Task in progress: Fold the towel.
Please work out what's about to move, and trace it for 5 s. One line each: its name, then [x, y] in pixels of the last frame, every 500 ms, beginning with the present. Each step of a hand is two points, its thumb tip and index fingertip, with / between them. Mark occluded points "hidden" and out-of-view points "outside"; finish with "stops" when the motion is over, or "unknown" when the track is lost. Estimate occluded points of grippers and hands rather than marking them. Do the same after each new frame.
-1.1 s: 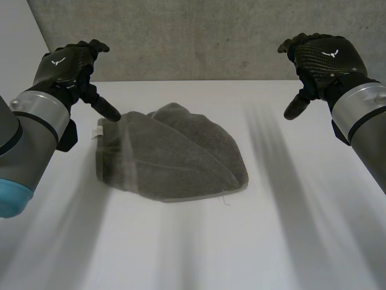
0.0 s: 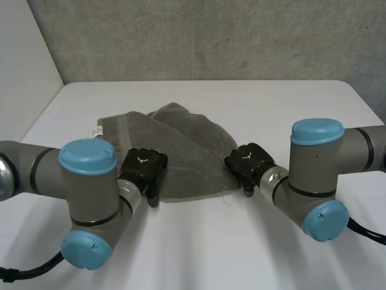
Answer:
gray towel: [171, 155] [171, 153] [171, 150] [171, 147] [180, 124] [198, 135] [193, 148] [181, 70] [186, 95] [194, 137] [194, 140]
left hand: [154, 204]/[165, 164] [155, 195]/[166, 161] [157, 186]/[167, 157] [159, 177]/[168, 153] [143, 129]/[154, 100] [130, 115]/[139, 84] [129, 150]/[134, 129] outside [95, 135]/[103, 118] [91, 144]/[99, 125] [87, 153]/[94, 131]
right hand: [249, 195]/[228, 164] [245, 194]/[226, 165] [242, 193]/[223, 167] [239, 192]/[221, 169] [268, 123]/[256, 100] [297, 98]/[287, 76] [282, 157]/[273, 138] outside [277, 158]/[255, 141] [286, 171]/[266, 151] [298, 174]/[282, 151]

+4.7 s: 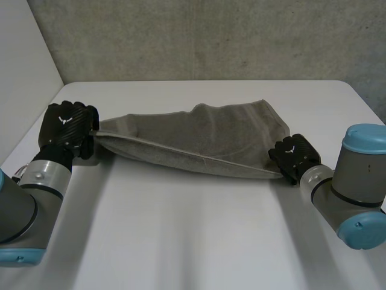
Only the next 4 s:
gray towel: [194, 140] [195, 139] [196, 142] [197, 146] [196, 146] [194, 137] [207, 152] [213, 168] [213, 171]
left hand: [89, 150]/[96, 130] [85, 154]/[93, 132] [84, 159]/[92, 137] [86, 162]/[94, 141] [88, 168]/[96, 144] [78, 160]/[88, 131] [67, 160]/[79, 134] [87, 156]/[98, 136] [106, 154]/[119, 118]
right hand: [291, 180]/[273, 158] [303, 171]/[288, 147] [304, 171]/[290, 148] [295, 180]/[280, 159] [303, 169]/[290, 150] [327, 138]/[316, 120] [364, 133]/[347, 114] [346, 141]/[329, 124] [318, 145]/[301, 116]

